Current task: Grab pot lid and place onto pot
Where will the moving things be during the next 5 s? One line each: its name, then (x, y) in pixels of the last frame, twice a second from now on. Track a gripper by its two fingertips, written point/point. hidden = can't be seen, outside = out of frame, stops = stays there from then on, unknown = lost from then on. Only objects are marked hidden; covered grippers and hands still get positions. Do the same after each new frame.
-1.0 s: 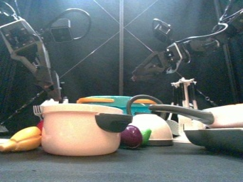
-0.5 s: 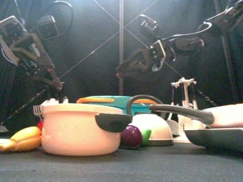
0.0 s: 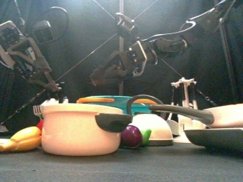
black pot lid: hidden hidden hidden hidden hidden hidden hidden (91, 92) (88, 91) (85, 91) (84, 98)
white kettle with gray handle: (149, 124) (151, 124) (152, 124) stops
left gripper: (51, 74)/(58, 90) (50, 75)/(57, 91) (49, 75)/(56, 92) (49, 75)/(55, 93) (49, 72)/(55, 90) (49, 65)/(54, 85) stops
right gripper: (94, 84)/(91, 78) (93, 98)/(90, 92) (93, 113)/(89, 106) (92, 118)/(89, 113) (91, 117)/(89, 114) (90, 112)/(88, 109) (90, 99)/(88, 96) (91, 85)/(88, 83) (88, 82)/(85, 80) (85, 81)/(82, 79) (84, 89)/(80, 88)

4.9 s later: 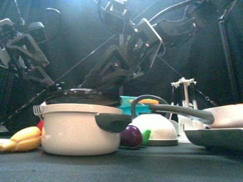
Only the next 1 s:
black pot lid: (84, 97) (84, 101) (84, 103)
right gripper: (84, 89)/(80, 87) (85, 94)/(80, 92) (87, 91)/(81, 88)

